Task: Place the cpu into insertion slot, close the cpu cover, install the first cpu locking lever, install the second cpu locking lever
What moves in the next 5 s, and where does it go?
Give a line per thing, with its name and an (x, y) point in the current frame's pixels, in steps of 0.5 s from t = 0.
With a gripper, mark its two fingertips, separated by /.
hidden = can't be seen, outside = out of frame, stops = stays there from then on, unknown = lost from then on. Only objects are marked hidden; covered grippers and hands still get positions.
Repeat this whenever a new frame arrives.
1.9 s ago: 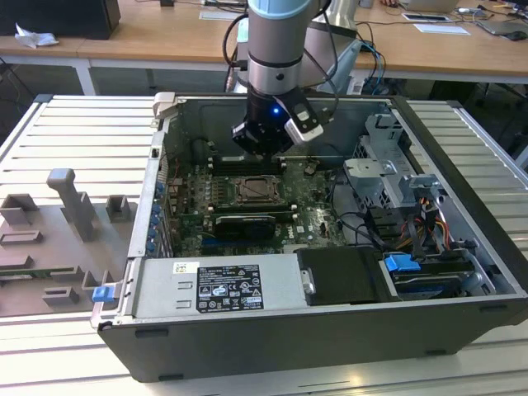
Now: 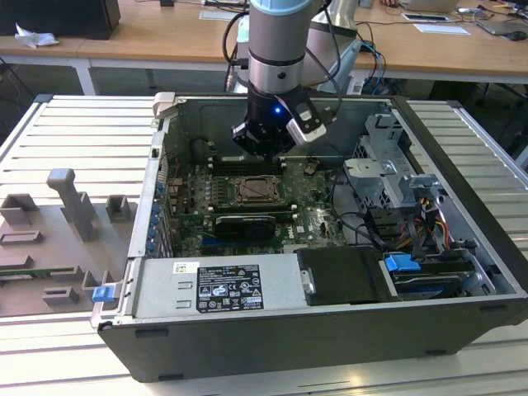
gripper: (267, 169)/(267, 169) (267, 169)/(267, 170) (268, 171)/(267, 171) (268, 172)/(267, 172) (268, 173)/(267, 173) (268, 175)/(268, 175) (268, 178)/(268, 178) (268, 180)/(268, 180) (268, 182)/(268, 182) (269, 185)/(268, 185) (269, 186)/(268, 186)

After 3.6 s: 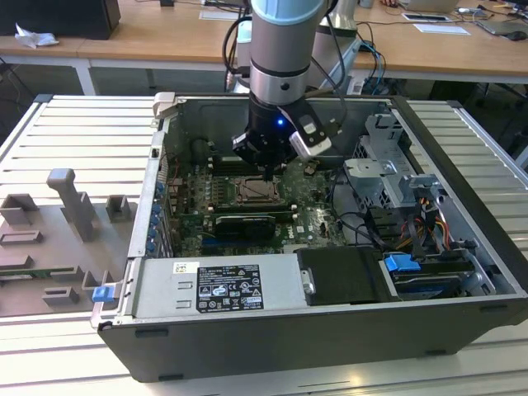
metal cpu locking lever: (270, 192) (270, 192) (270, 192) (270, 192) (270, 192) (269, 192) (268, 192) (265, 194) (262, 196) (259, 197) (258, 198)
gripper: (268, 180)/(268, 180) (269, 182)/(268, 182) (269, 185)/(268, 185) (269, 187)/(269, 187) (269, 190)/(269, 190) (270, 192)/(269, 192) (270, 193)/(270, 193) (263, 194)/(263, 194) (252, 195)/(252, 195) (251, 201)/(251, 201) (251, 202)/(251, 202)

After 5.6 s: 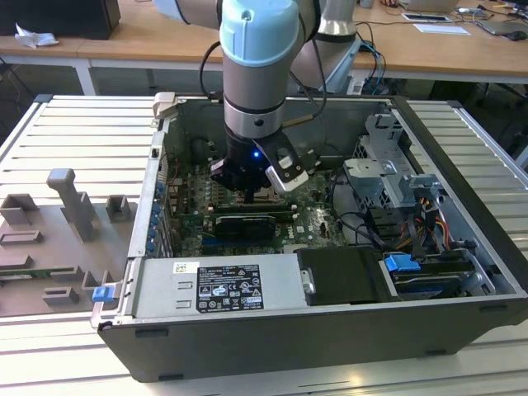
gripper: (249, 201)/(249, 201) (244, 201)/(244, 201) (243, 202)/(243, 202) (241, 202)/(240, 202) (239, 204)/(239, 204) (238, 204)/(238, 204) (237, 204)/(236, 204) stops

